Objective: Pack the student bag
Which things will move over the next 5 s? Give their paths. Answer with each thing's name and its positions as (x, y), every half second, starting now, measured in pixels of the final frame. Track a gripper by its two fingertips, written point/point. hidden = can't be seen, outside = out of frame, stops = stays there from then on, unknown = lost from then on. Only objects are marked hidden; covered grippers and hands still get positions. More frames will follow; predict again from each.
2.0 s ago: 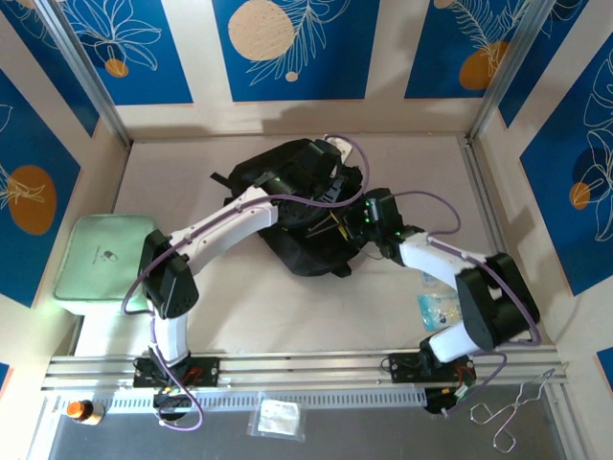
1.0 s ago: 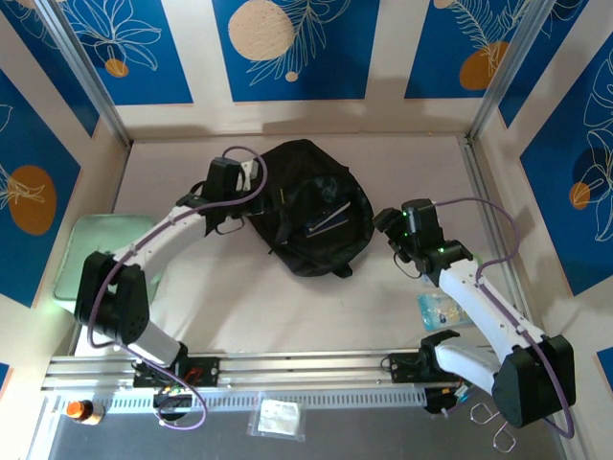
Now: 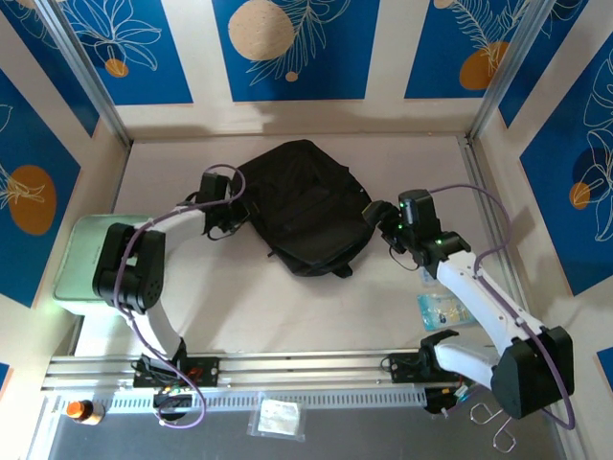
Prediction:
black backpack: (303, 206) (303, 206) (302, 206) (298, 203) (293, 196) stops
robot's left gripper: (246, 219)/(254, 213) (251, 217)/(258, 211) (255, 210)/(255, 210) (252, 202)/(252, 202) (254, 203)/(254, 203) (255, 202)/(255, 202) (255, 202)/(255, 202) (255, 202)/(255, 202) (255, 202)/(255, 202) (254, 203)/(254, 203) (254, 209)/(254, 209)
robot's right gripper: (371, 213)/(388, 230) (343, 214)/(361, 223) (328, 224)/(346, 234) (326, 215)/(342, 225) (326, 194)/(345, 201) (295, 232)/(317, 236) (283, 228)/(303, 233) (290, 231)/(300, 234) (302, 234)/(302, 234) (331, 239)/(331, 239) (352, 236)/(352, 236)

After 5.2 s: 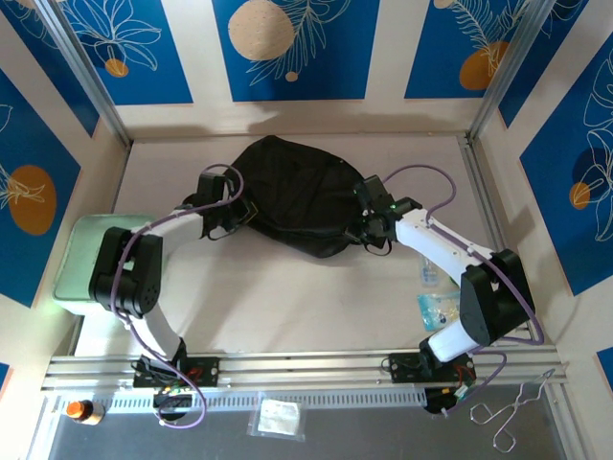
black backpack: (297, 196) (304, 189) (303, 189) (289, 187) (276, 185) stops
robot's left gripper: (254, 213)/(254, 213) (253, 200)/(253, 200) (249, 203)/(253, 200) (230, 216)/(243, 205) (247, 223)/(250, 212) (253, 219)/(253, 219) (252, 225)/(252, 225) (258, 225)/(258, 225) (255, 222)/(255, 222) stops
robot's right gripper: (357, 234)/(357, 234) (347, 231)/(347, 231) (349, 228)/(349, 228) (292, 218)/(292, 218) (271, 229)/(271, 229) (273, 239)/(273, 239) (300, 241)/(300, 241) (318, 230)/(318, 230) (300, 231)/(300, 231) (322, 228)/(322, 228) (332, 228)/(332, 228)

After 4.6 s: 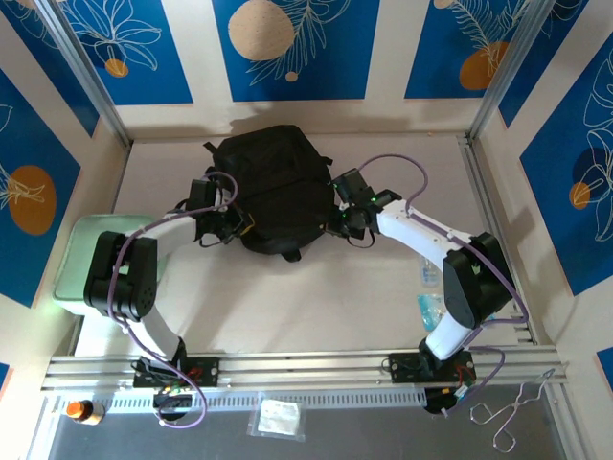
black backpack: (275, 188) (276, 187) (297, 194) (302, 195) (302, 195) (303, 195) (302, 194) (301, 194) (299, 199) (293, 214) (291, 219)
robot's left gripper: (251, 225)/(251, 225) (250, 221)/(250, 221) (240, 208)/(249, 201) (217, 223)/(231, 210) (241, 231)/(251, 219) (243, 230)/(243, 229) (243, 232)/(243, 232) (243, 233)/(243, 233) (249, 240)/(249, 240) (250, 266)/(252, 265) (239, 233)/(259, 231)
robot's right gripper: (332, 229)/(332, 229) (328, 232)/(328, 232) (287, 259)/(287, 259) (266, 245)/(266, 245) (266, 246)/(266, 246) (282, 245)/(282, 245) (302, 243)/(302, 243) (331, 236)/(331, 236) (345, 221)/(345, 221) (344, 236)/(344, 236) (332, 213)/(353, 218)

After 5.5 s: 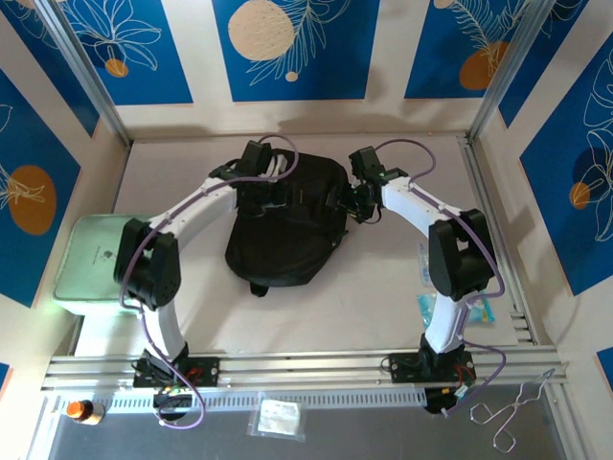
black backpack: (291, 219) (291, 219) (289, 219) (289, 219) (287, 219) (287, 219) (287, 221) (283, 225) stops
robot's left gripper: (280, 201)/(297, 200) (303, 202)/(314, 204) (304, 207)/(315, 210) (309, 208)/(309, 208) (306, 203)/(306, 203) (296, 200)/(296, 200) (258, 202)/(258, 202) (241, 215)/(241, 215) (227, 223)/(244, 220) (215, 210)/(246, 205) (215, 209)/(247, 205)
robot's right gripper: (334, 205)/(351, 211) (336, 212)/(341, 214) (335, 214)/(340, 216) (336, 215)/(339, 217) (336, 215)/(339, 217) (336, 215)/(339, 217) (339, 215)/(341, 216) (335, 206)/(337, 207) (343, 198)/(363, 203) (406, 242)/(432, 254) (405, 246)/(427, 261)

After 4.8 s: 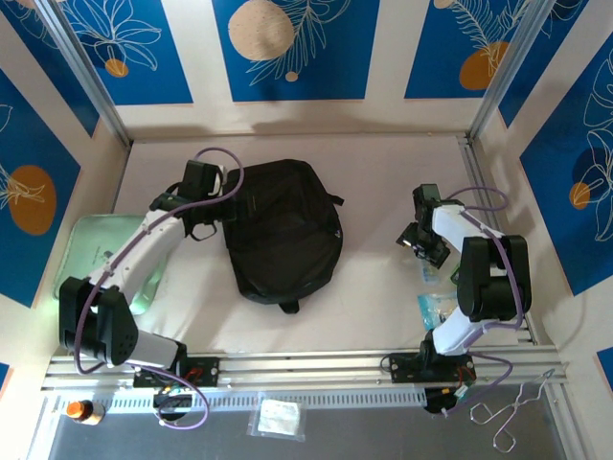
small clear plastic case: (428, 263) (402, 253) (402, 252) (403, 252) (384, 242) (339, 223) (317, 217) (310, 210) (302, 200) (294, 191) (291, 186)
robot's left gripper: (214, 210)/(246, 205) (217, 210)/(249, 205) (221, 208)/(252, 203) (221, 207)/(253, 202) (229, 208)/(259, 202) (273, 204)/(294, 194) (302, 206)/(314, 199) (308, 203)/(312, 202) (292, 193)/(294, 191) (283, 182)/(284, 179) (279, 172)/(280, 170)
robot's right gripper: (409, 248)/(432, 262) (388, 237)/(409, 252) (394, 244)/(419, 255) (394, 254)/(412, 260) (386, 246)/(398, 250) (329, 225)/(340, 225) (313, 222)/(323, 220) (308, 221)/(318, 220) (303, 205)/(320, 212) (299, 186)/(308, 199) (295, 191)/(302, 202)

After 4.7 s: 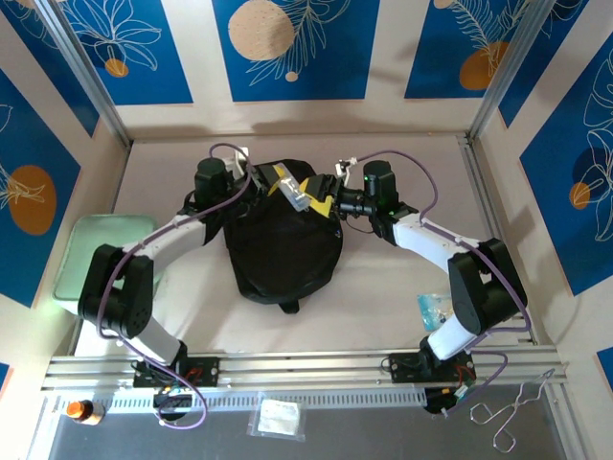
black backpack: (281, 228) (281, 228) (281, 228) (281, 228) (290, 225) (306, 219) stops
small clear plastic case: (291, 187) (291, 186) (296, 187) (326, 188) (355, 190) (373, 193) (362, 195) (352, 198) (325, 204) (321, 218) (323, 226)
robot's left gripper: (281, 176)/(282, 174) (279, 171)/(280, 168) (272, 182)/(277, 172) (272, 223)/(289, 217) (311, 249)/(329, 247) (340, 227)/(357, 225) (289, 210)/(304, 209) (294, 224)/(300, 225) (302, 223)/(304, 224) (305, 227)/(307, 228) (291, 217)/(302, 219)
robot's right gripper: (301, 189)/(311, 202) (291, 189)/(296, 198) (293, 192)/(294, 195) (329, 192)/(332, 195) (354, 196)/(357, 199) (371, 198)/(374, 201) (364, 206)/(367, 209) (354, 205)/(358, 208) (325, 208)/(329, 211) (321, 220)/(325, 222) (326, 233)/(330, 236)

